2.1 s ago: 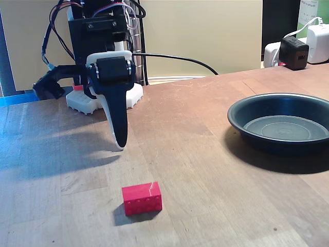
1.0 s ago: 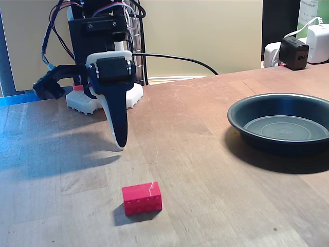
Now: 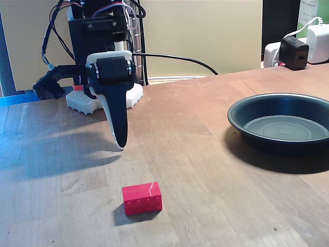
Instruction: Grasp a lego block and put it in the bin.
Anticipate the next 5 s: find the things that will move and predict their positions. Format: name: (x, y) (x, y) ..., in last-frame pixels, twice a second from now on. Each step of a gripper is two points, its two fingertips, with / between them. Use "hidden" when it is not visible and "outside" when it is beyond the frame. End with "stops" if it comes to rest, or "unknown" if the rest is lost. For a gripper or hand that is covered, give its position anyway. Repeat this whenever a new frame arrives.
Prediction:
red lego block: (142, 198) (142, 198) (142, 198) (142, 198) (142, 198) (142, 198) (142, 198) (142, 197) (141, 193) (140, 189) (140, 154)
black and white gripper: (120, 148)/(122, 146) (120, 127)/(123, 128) (131, 116)/(134, 118) (139, 143)/(144, 149) (140, 153)/(152, 168) (140, 175)/(154, 197) (123, 181)/(136, 202) (129, 185)/(141, 206) (134, 182)/(145, 202) (135, 181)/(145, 197) (135, 146)/(145, 160)

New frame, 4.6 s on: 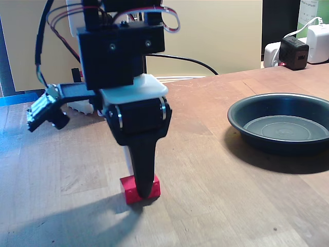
red lego block: (140, 188) (140, 146) (146, 111) (179, 102) (220, 88) (259, 97) (290, 105) (290, 114) (291, 128) stops
black and white gripper: (135, 181)/(144, 197) (135, 138)/(145, 151) (140, 103)/(151, 114) (172, 94)/(186, 104) (212, 81)/(227, 89) (251, 90)/(267, 99) (281, 98)/(299, 108) (281, 106)/(300, 116) (278, 111)/(295, 117) (255, 98)/(264, 99) (213, 85)/(221, 86)

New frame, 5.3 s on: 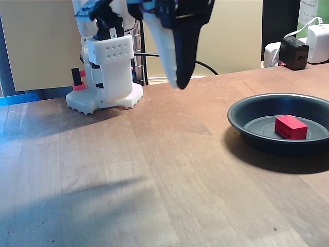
black and white gripper: (175, 86)/(182, 88) (132, 120)/(138, 121) (106, 140)/(112, 142) (105, 140)/(110, 140) (115, 146)/(117, 145) (117, 151)/(119, 149) stops

